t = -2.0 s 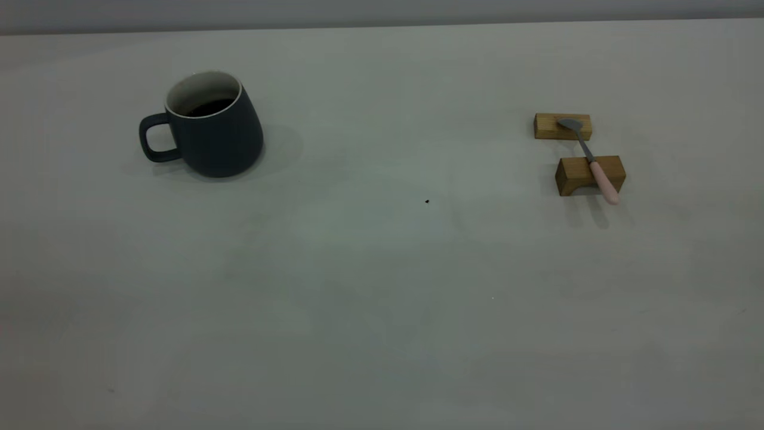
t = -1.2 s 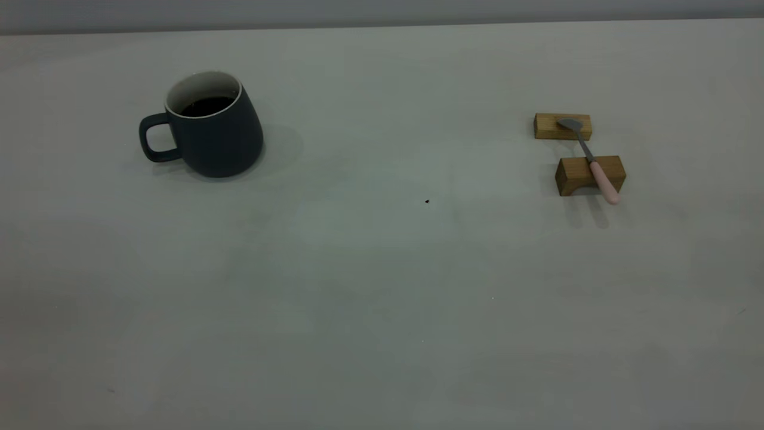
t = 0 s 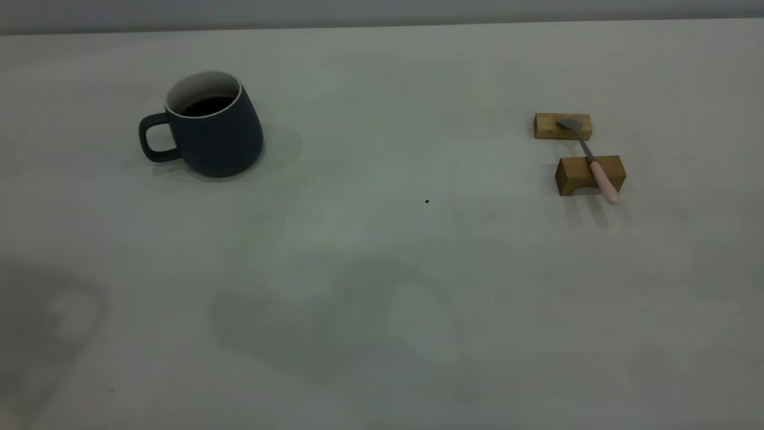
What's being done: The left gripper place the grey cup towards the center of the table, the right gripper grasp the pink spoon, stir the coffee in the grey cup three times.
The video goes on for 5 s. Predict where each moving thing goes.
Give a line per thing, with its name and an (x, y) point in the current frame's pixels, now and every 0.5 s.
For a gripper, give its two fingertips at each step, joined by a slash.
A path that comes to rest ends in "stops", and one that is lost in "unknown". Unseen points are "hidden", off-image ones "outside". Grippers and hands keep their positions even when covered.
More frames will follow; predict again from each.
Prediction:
dark grey cup: (210, 124) (210, 124) (211, 125) (214, 129) (260, 128) (340, 138) (375, 140) stops
robot's left gripper: outside outside/(45, 15) (108, 33)/(115, 67) (160, 79)/(158, 112) (205, 84)/(205, 117) (290, 89)/(289, 123) (326, 84)/(329, 118) outside outside outside outside

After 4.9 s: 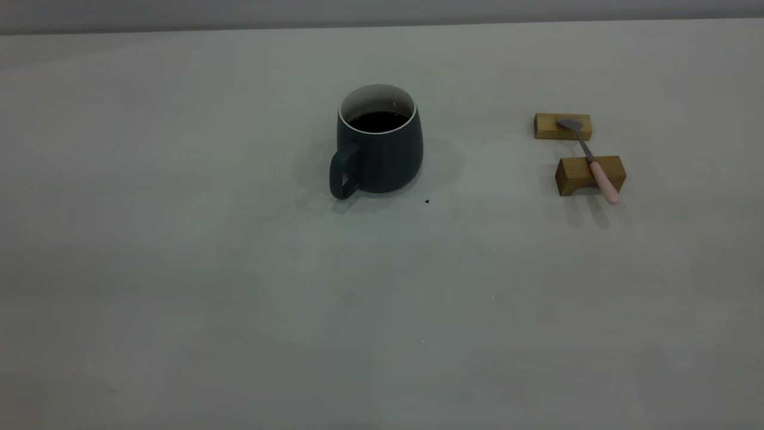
pink-handled spoon: (591, 161) (591, 161) (591, 161) (591, 161) (591, 161) (591, 161) (591, 161) (584, 160) (592, 150) (605, 103) hidden
robot's right gripper: outside outside outside outside (696, 96)/(746, 108) (616, 145)/(660, 147) (603, 175)/(644, 175) (601, 201)/(642, 202) (613, 195)/(624, 196) (604, 134)/(615, 136) (389, 41)/(397, 55)

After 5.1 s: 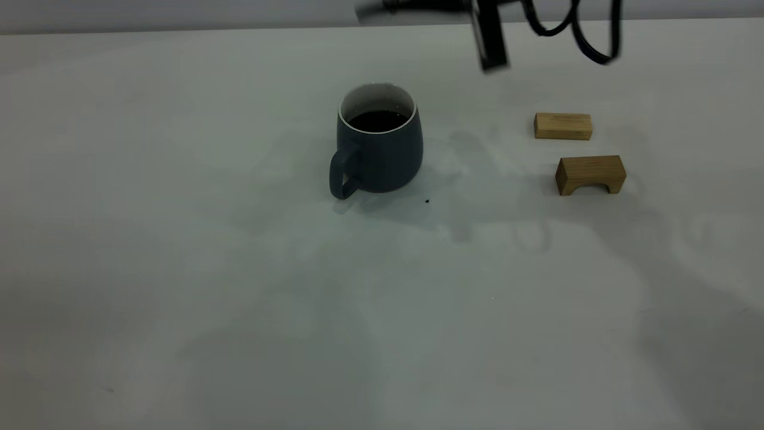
pink-handled spoon: hidden (376, 50) (359, 43) (375, 99) (361, 86) (395, 103) (365, 102) (376, 98) (379, 108) (357, 92) (394, 98)
robot's right gripper: outside/(370, 4) outside outside (352, 45)/(350, 53) (336, 24)/(335, 32) (375, 57)/(376, 66) (343, 44)/(342, 52) (357, 37)/(356, 46) (359, 70)/(360, 78) (334, 36)/(333, 45) (373, 52)/(375, 62)

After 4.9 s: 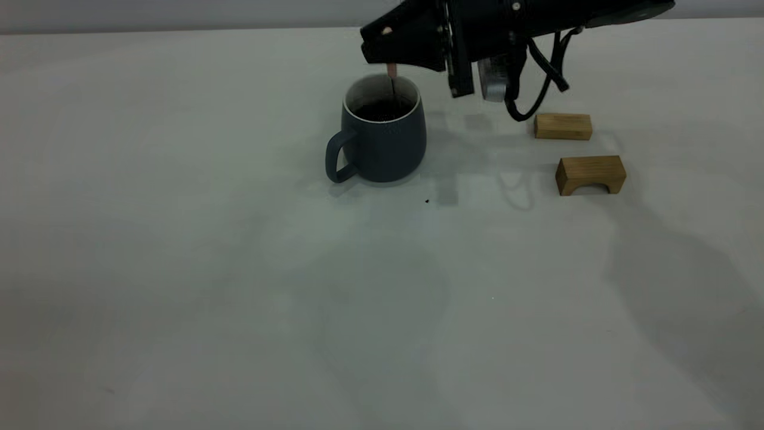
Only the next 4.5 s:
pink-handled spoon: (394, 94) (395, 118) (380, 121) (366, 113) stops
robot's right gripper: (372, 42)/(373, 51) (370, 77)/(373, 87) (367, 68)/(373, 89) (470, 83)/(532, 111) outside outside stops

